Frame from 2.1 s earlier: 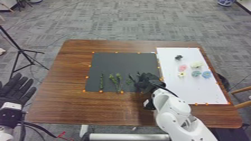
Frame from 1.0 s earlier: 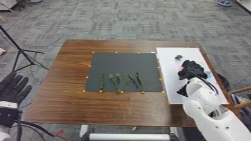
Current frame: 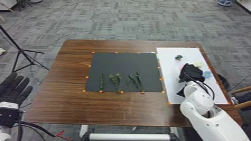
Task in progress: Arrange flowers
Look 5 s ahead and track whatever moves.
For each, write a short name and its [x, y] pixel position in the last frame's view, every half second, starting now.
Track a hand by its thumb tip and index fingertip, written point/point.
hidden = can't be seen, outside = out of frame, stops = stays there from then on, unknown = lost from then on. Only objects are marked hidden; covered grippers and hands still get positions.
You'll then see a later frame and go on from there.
white daisy flower head: [181, 77] [160, 69] [132, 73] [101, 80] [89, 83] [91, 81] [91, 79] stops
left hand: [0, 82]/[15, 74] [0, 82]/[11, 72] [0, 80]/[13, 71] [0, 78]/[17, 69] [0, 77]/[19, 69] [1, 74]/[20, 68] [1, 73]/[21, 67] [1, 75]/[19, 68] [0, 79]/[15, 70] [0, 81]/[8, 72] [0, 81]/[8, 71]
right hand: [179, 81]/[180, 76] [164, 77]/[162, 68] [136, 78]/[133, 71] [103, 82]/[101, 76] [91, 84]/[88, 79] [91, 82]/[89, 77] [92, 81]/[89, 74] [106, 69]/[104, 62] [138, 55]/[137, 47] [187, 63]/[189, 55] [190, 73]/[192, 67]

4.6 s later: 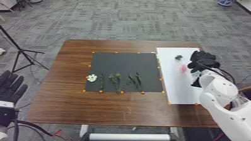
teal round flower head: [196, 74] hidden hidden hidden [147, 54] [115, 62] [105, 70] [103, 71] [103, 70] [102, 70] [100, 69]
left hand: [0, 81]/[8, 72] [0, 81]/[8, 71] [0, 81]/[8, 71] [0, 81]/[8, 72] [0, 80]/[11, 71] [0, 78]/[16, 70] [1, 74]/[22, 68] [3, 73]/[24, 67] stops
right hand: [189, 66]/[191, 59] [191, 75]/[192, 68] [193, 80]/[194, 74] [189, 78]/[189, 72] [157, 61]/[155, 56] [118, 64]/[114, 59] [107, 72]/[103, 68] [106, 73]/[101, 67] [105, 73]/[100, 65] [104, 73]/[99, 65] [103, 74]/[98, 65]

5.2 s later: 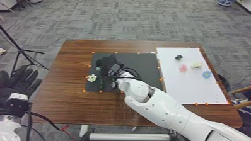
teal round flower head: [100, 69] [99, 72] [100, 74] [100, 74] [102, 73] stops
left hand: [4, 72]/[25, 66] [3, 72]/[24, 66] [2, 72]/[23, 66] [2, 73]/[24, 67] [2, 74]/[23, 69] [0, 76]/[20, 70] [0, 77]/[9, 68] [0, 78]/[8, 69] [0, 80]/[9, 71] [0, 80]/[11, 72] [0, 81]/[12, 72]
right hand: [102, 74]/[98, 65] [102, 75]/[98, 65] [101, 77]/[97, 68] [99, 81]/[95, 73] [98, 80]/[98, 71] [106, 70]/[100, 58] [171, 57]/[173, 45] [187, 72]/[187, 61] [200, 80]/[200, 75] [203, 81]/[204, 76] [203, 81]/[205, 76]

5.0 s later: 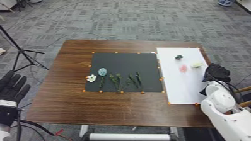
light blue flower head: hidden [161, 67] [125, 63] [118, 69] [110, 74] [113, 73] [113, 72] [114, 75] stops
left hand: [0, 81]/[12, 72] [0, 80]/[12, 72] [0, 79]/[16, 71] [0, 77]/[18, 70] [0, 76]/[21, 69] [0, 76]/[20, 70] [0, 78]/[16, 70] [0, 78]/[16, 70] [0, 79]/[16, 70] [0, 80]/[9, 70] [0, 80]/[7, 71]
right hand: [203, 81]/[205, 76] [164, 71]/[161, 65] [128, 64]/[125, 60] [120, 70]/[117, 65] [111, 76]/[109, 71] [114, 76]/[111, 70] [115, 75]/[111, 69] [113, 75]/[113, 69] [116, 71]/[114, 64] [159, 62]/[160, 54] [178, 63]/[179, 54]

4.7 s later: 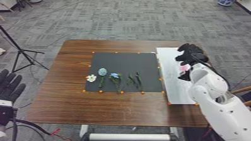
pink flower head: [183, 69] [183, 70] [182, 71] [181, 72] [177, 68] [165, 64] [147, 66] [130, 68] [123, 70] [124, 73] [125, 75]
right hand: [176, 59]/[178, 50] [179, 65]/[180, 57] [181, 71]/[181, 65] [183, 76]/[183, 70] [181, 74]/[180, 68] [170, 71]/[168, 63] [153, 71]/[151, 64] [135, 72]/[133, 65] [127, 73]/[126, 67] [128, 76]/[126, 68] [152, 69]/[152, 60]

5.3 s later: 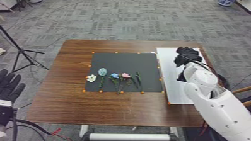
cream flower head: hidden hidden hidden hidden [168, 58] [141, 63] [130, 68] [132, 70] [134, 72] stops
right hand: [175, 62]/[177, 51] [184, 67]/[186, 58] [193, 71]/[195, 65] [184, 67]/[183, 59] [171, 64]/[167, 56] [144, 66]/[141, 60] [132, 70]/[129, 65] [134, 72]/[131, 66] [135, 74]/[132, 68] [136, 75]/[133, 68] [138, 74]/[134, 66]

